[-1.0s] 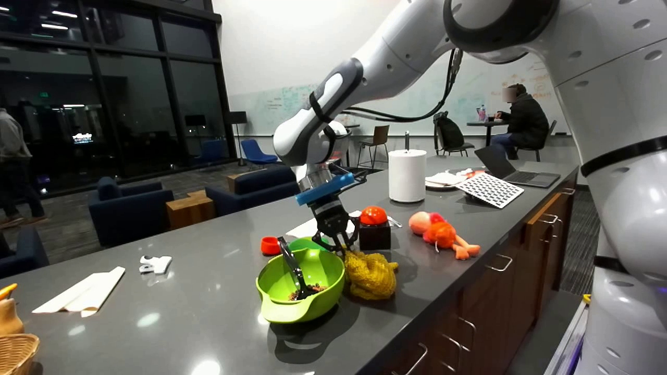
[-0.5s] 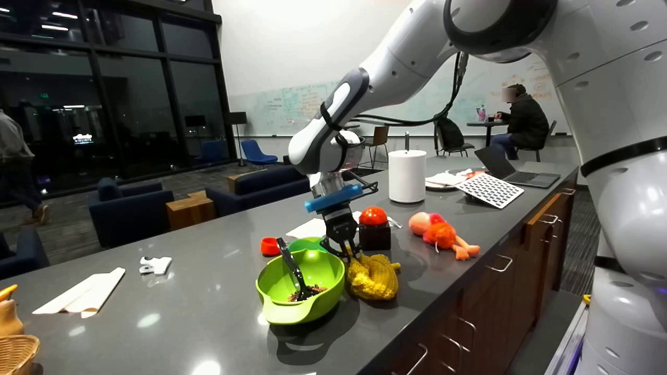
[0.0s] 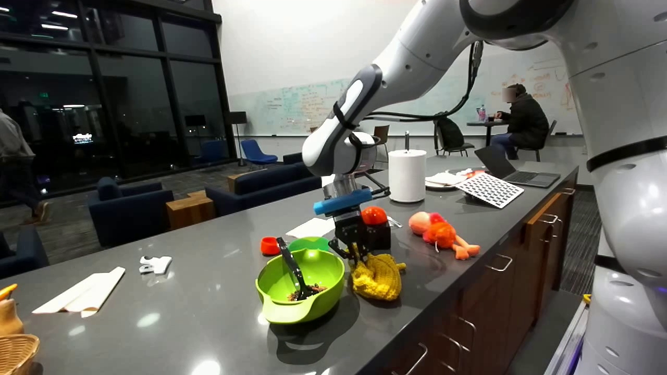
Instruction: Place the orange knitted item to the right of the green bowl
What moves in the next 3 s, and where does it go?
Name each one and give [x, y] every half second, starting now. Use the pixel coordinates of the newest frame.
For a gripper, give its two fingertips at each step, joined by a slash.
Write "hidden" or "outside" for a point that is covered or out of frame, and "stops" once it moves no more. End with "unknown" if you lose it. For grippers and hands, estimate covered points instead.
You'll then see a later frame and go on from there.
yellow-orange knitted item: [377, 277] [378, 274] [378, 270] [379, 265] stops
gripper: [364, 272]/[361, 273] [363, 276]/[359, 276] [366, 270]/[355, 273] [372, 248]/[346, 254] [368, 231]/[339, 238] [365, 216]/[337, 225] [352, 201]/[322, 208]

